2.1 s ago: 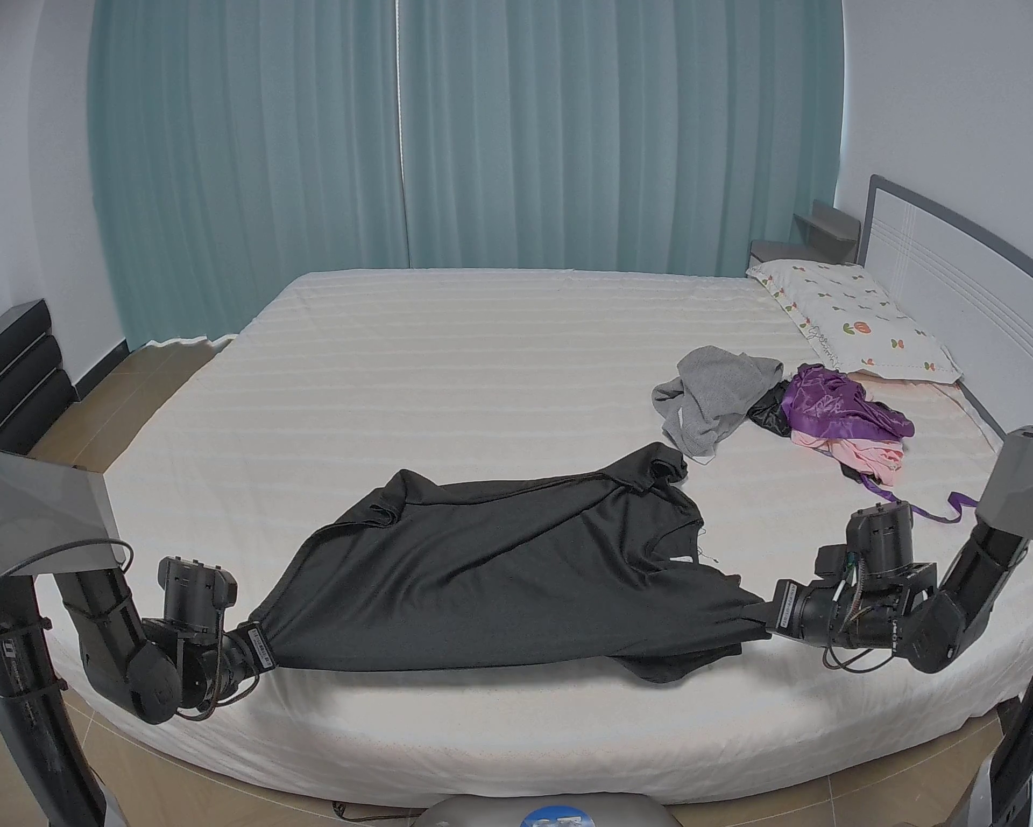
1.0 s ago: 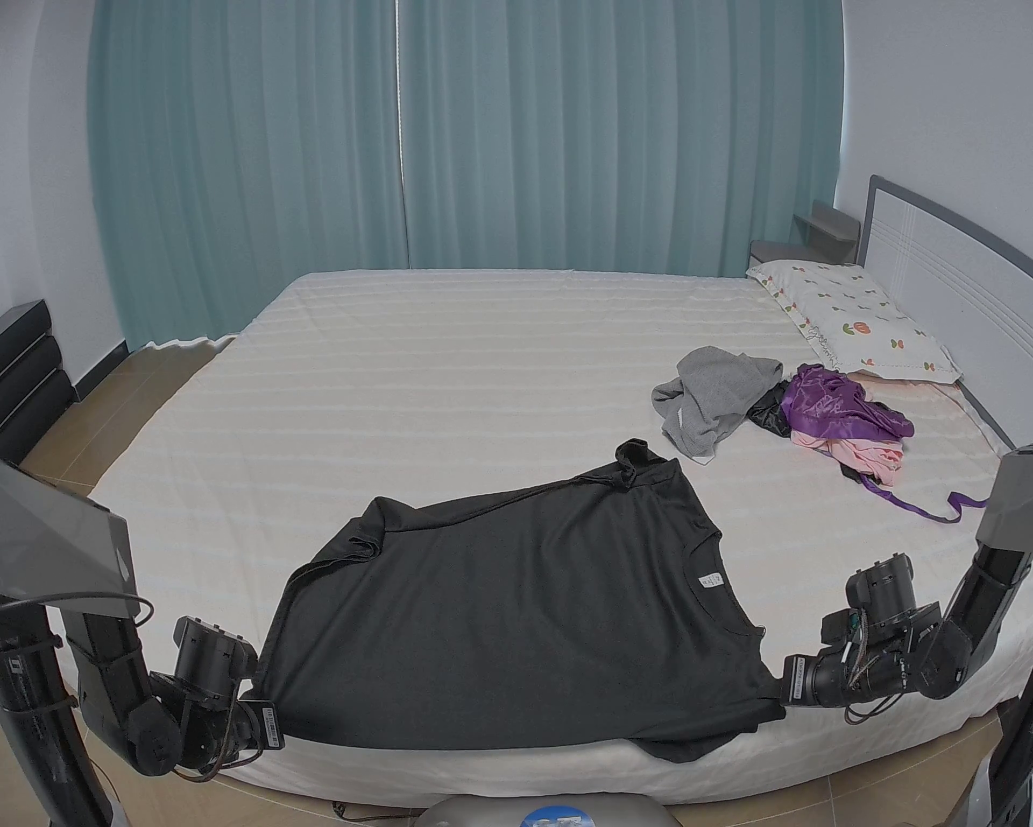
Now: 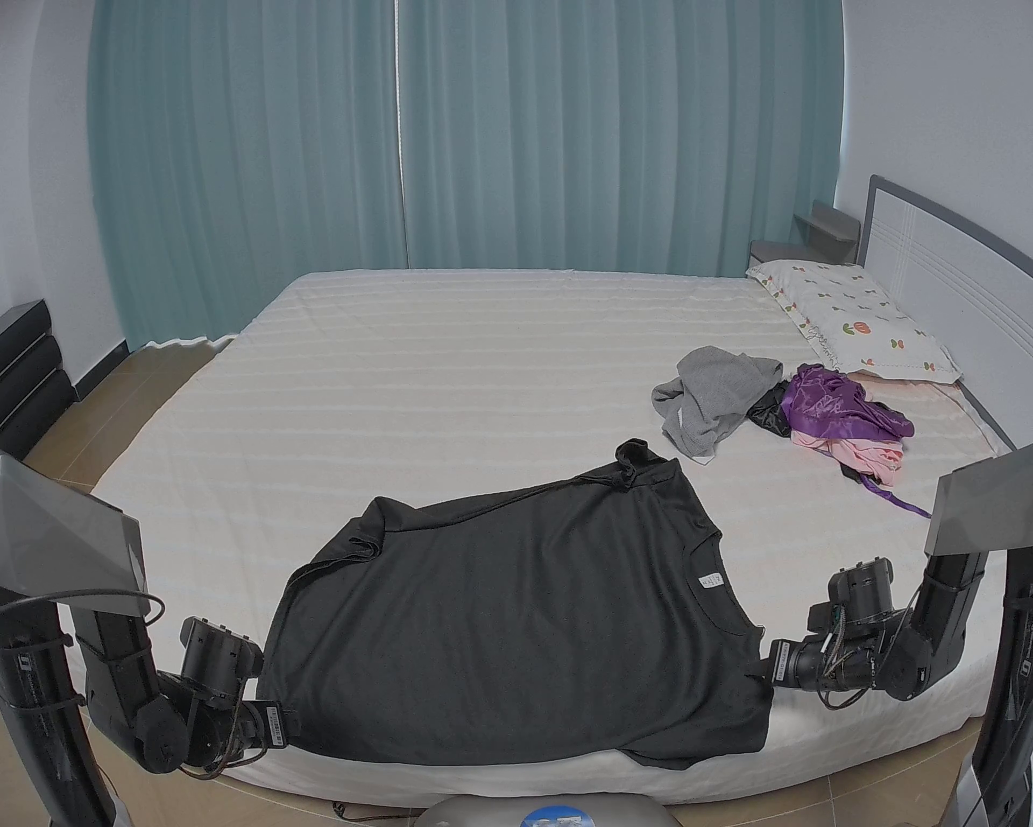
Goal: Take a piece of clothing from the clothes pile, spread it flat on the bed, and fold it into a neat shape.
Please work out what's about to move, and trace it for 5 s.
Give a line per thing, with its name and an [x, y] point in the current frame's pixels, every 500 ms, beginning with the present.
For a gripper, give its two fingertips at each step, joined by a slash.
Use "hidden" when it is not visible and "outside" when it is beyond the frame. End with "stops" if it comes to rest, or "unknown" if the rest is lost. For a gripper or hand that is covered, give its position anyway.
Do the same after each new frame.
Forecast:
black T-shirt: [526, 627] [526, 627] [526, 627] [530, 627] [538, 629] [547, 631] [561, 635] [577, 641] [578, 655] [579, 667] [579, 667]
robot's left gripper: [220, 715]/[294, 717] [221, 703]/[294, 699] [231, 682]/[303, 674] [239, 665]/[308, 649] [240, 664]/[309, 648] [240, 661]/[309, 643] [241, 662]/[310, 645] [264, 661]/[332, 638] [290, 649]/[360, 626] [334, 603]/[402, 575] [408, 576]/[467, 540]
robot's right gripper: [749, 668]/[763, 671] [772, 681]/[779, 682] [751, 668]/[799, 686] [753, 660]/[800, 680] [753, 659]/[800, 680] [754, 658]/[800, 679] [753, 658]/[800, 679] [751, 656]/[797, 676] [750, 656]/[797, 676] [747, 660]/[794, 679] [744, 665]/[791, 684]

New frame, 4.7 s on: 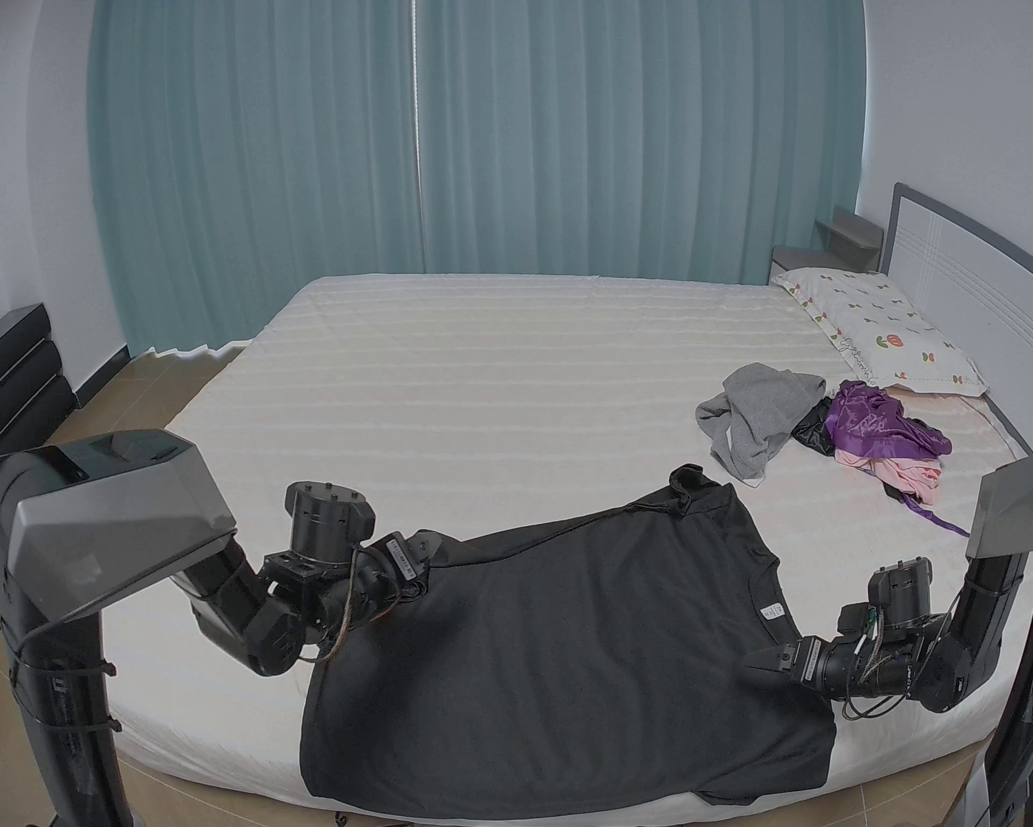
black T-shirt: [579, 667] [579, 667] [579, 667] [579, 667] [579, 667] [579, 667] [579, 667] [571, 657] [564, 650] [560, 645] [556, 640]
robot's left gripper: [371, 577]/[434, 542] [422, 582]/[477, 543] [417, 578]/[471, 539] [357, 531]/[400, 487] [341, 529]/[378, 483] [366, 553]/[409, 511] [387, 534]/[392, 528] [368, 497]/[371, 494] [356, 470]/[359, 467] [349, 455]/[352, 452] [329, 438]/[332, 436]
robot's right gripper: [746, 661]/[794, 681] [743, 666]/[790, 685] [735, 665]/[783, 685] [732, 663]/[780, 683] [732, 667]/[780, 686] [731, 667]/[779, 686] [728, 669]/[777, 687] [729, 665]/[777, 684] [721, 626]/[768, 649] [706, 523]/[753, 551] [710, 483]/[755, 512]

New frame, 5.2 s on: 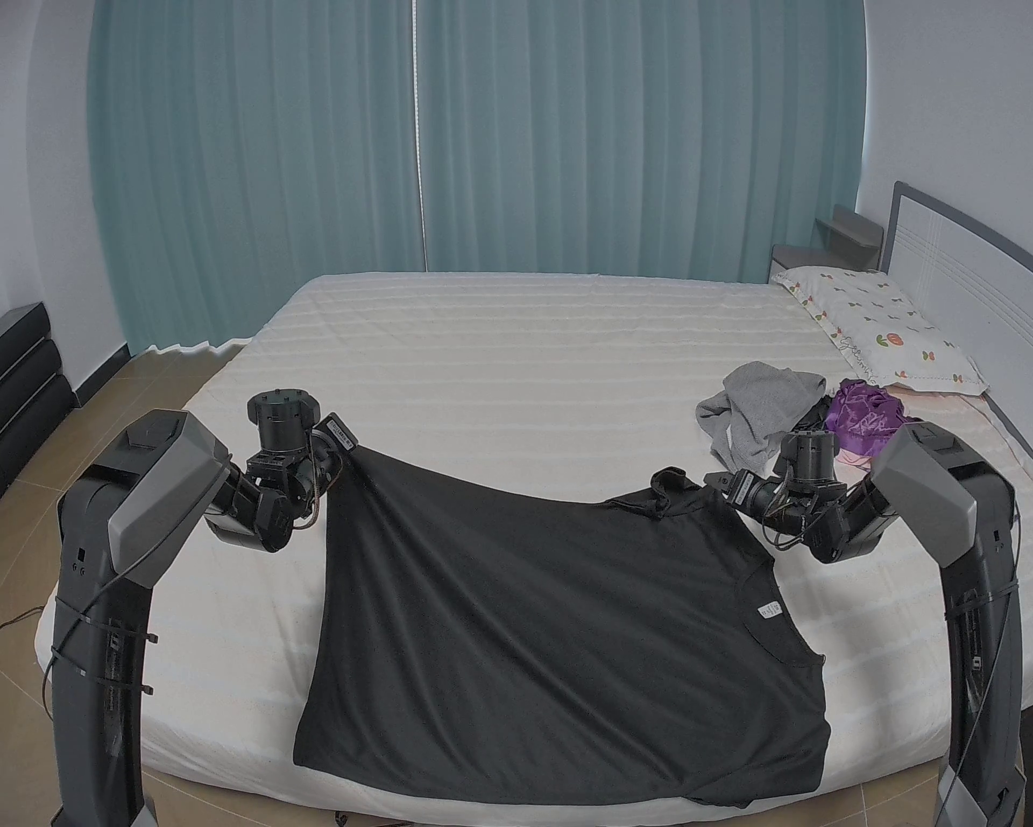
black T-shirt: [554, 638] [557, 633] [560, 629] [563, 623] [566, 617] [569, 610] [570, 614] [570, 620] [570, 620] [570, 620] [568, 599]
robot's left gripper: [328, 436]/[331, 434] [327, 438]/[331, 436] [330, 441]/[333, 439] [327, 429]/[330, 426] [333, 436]/[336, 434] [339, 457]/[342, 455] [329, 479]/[356, 458] [306, 510]/[352, 474] [284, 572]/[334, 533] [283, 680]/[334, 636] [284, 696]/[335, 653]
robot's right gripper: [708, 481]/[752, 507] [704, 491]/[732, 506] [736, 477]/[739, 479] [761, 414]/[763, 416] [761, 415]/[763, 416] [751, 452]/[753, 453] [727, 463]/[759, 484] [738, 471]/[780, 501] [756, 542]/[798, 577] [770, 611]/[804, 651] [764, 639]/[799, 678]

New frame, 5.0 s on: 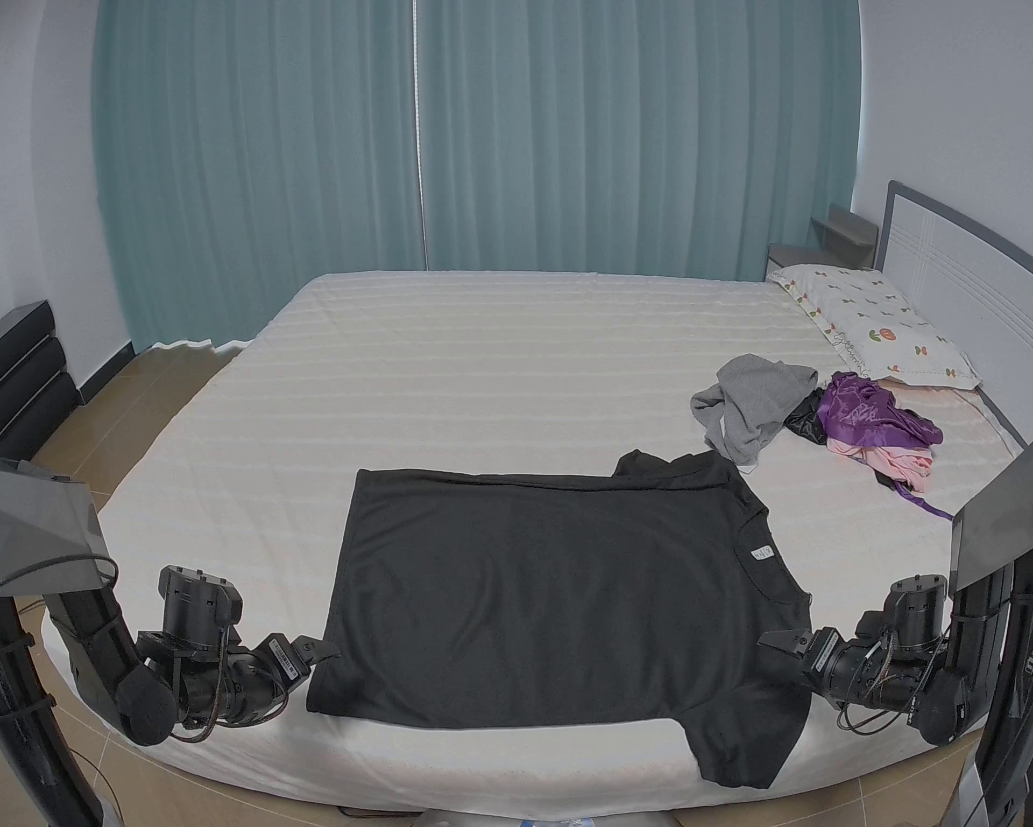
black T-shirt: [568, 599] [568, 578] [548, 581] [532, 581] [532, 573] [531, 564] stops
robot's left gripper: [284, 696]/[335, 653] [290, 694]/[337, 645] [296, 697]/[345, 649] [294, 693]/[342, 645] [283, 679]/[328, 629] [266, 671]/[313, 626] [266, 660]/[316, 620] [284, 650]/[287, 648] [277, 651]/[280, 649] stops
robot's right gripper: [764, 639]/[799, 678] [760, 642]/[796, 679] [758, 643]/[794, 680] [758, 645]/[794, 681] [757, 646]/[793, 682] [754, 649]/[791, 685] [752, 649]/[789, 685] [750, 653]/[788, 687] [735, 645]/[774, 678] [729, 615]/[762, 641] [745, 594]/[747, 596]

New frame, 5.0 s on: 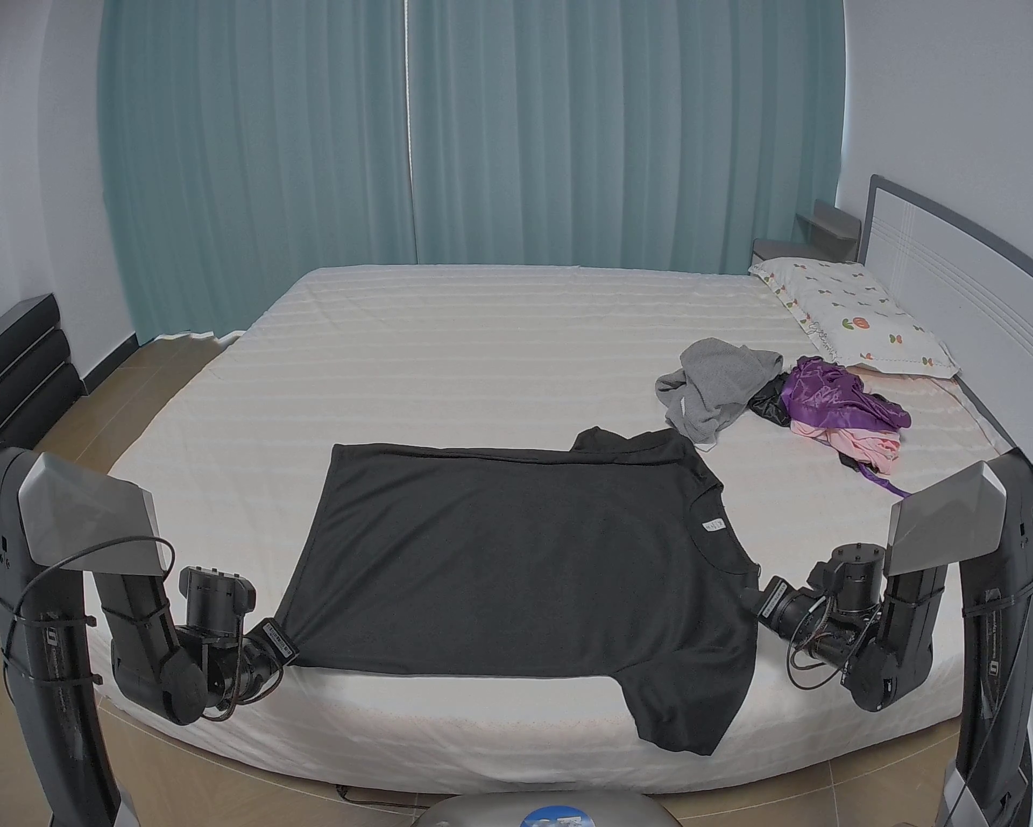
robot's left gripper: [277, 654]/[279, 651] [276, 654]/[279, 652] [276, 654]/[279, 652] [276, 654]/[279, 651] [276, 654]/[279, 651] [277, 653]/[279, 651] [277, 653]/[279, 650] [277, 652]/[279, 650] [277, 652]/[280, 650] [261, 662]/[287, 639] [260, 661]/[311, 636]
robot's right gripper: [745, 594]/[747, 596] [732, 596]/[770, 619] [738, 614]/[758, 625] [748, 581]/[751, 582] [724, 554]/[763, 575] [727, 621]/[768, 630] [707, 645]/[751, 650] [690, 650]/[739, 651] [714, 656]/[717, 656] [726, 652]/[728, 652] [726, 652]/[729, 653]

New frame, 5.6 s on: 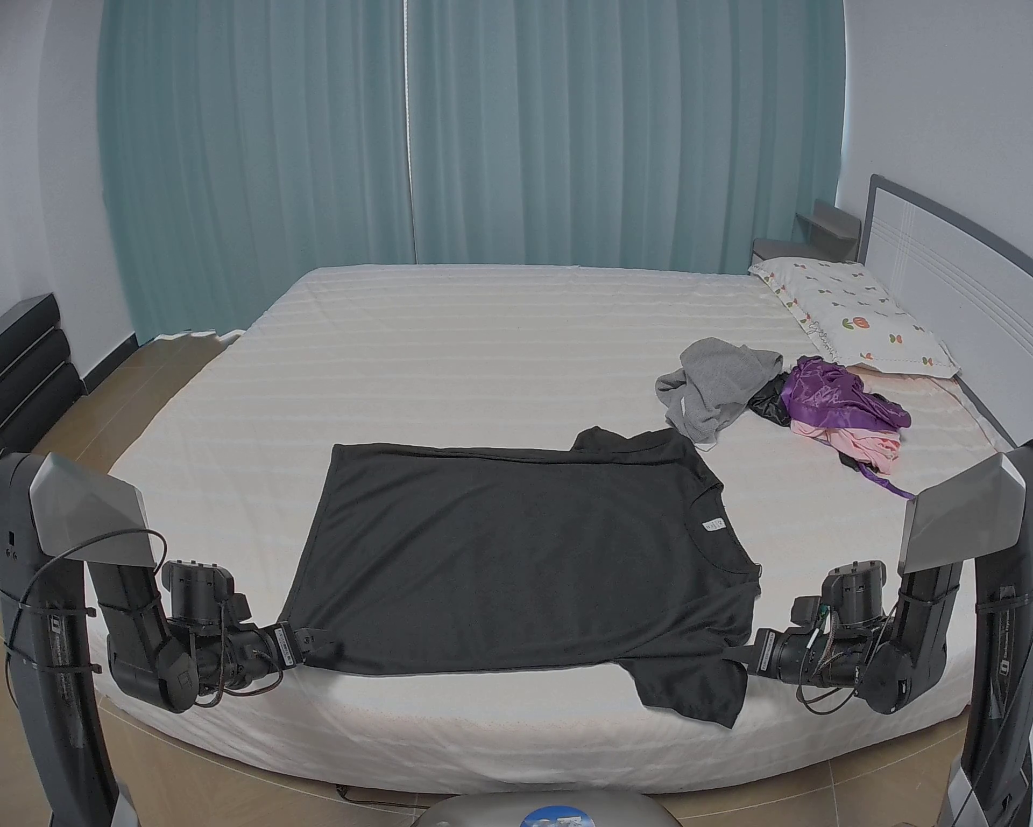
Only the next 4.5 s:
black T-shirt: [533, 560] [533, 560] [533, 562] [539, 581] [542, 604] [545, 618] [547, 633] [549, 629] [550, 603] [549, 599]
robot's left gripper: [275, 652]/[330, 637] [291, 646]/[294, 644] [281, 654]/[284, 652] [272, 674]/[276, 673] [261, 701]/[265, 700] [256, 721]/[261, 721] [245, 747]/[250, 748] [243, 717]/[248, 717] [247, 660]/[252, 660] [257, 653]/[261, 652]
robot's right gripper: [726, 653]/[728, 654] [727, 655]/[729, 656] [750, 662]/[753, 663] [773, 691]/[775, 692] [792, 709]/[794, 709] [802, 733]/[805, 733] [814, 736]/[816, 736] [819, 717]/[821, 717] [807, 645]/[810, 645] [799, 620]/[802, 621]

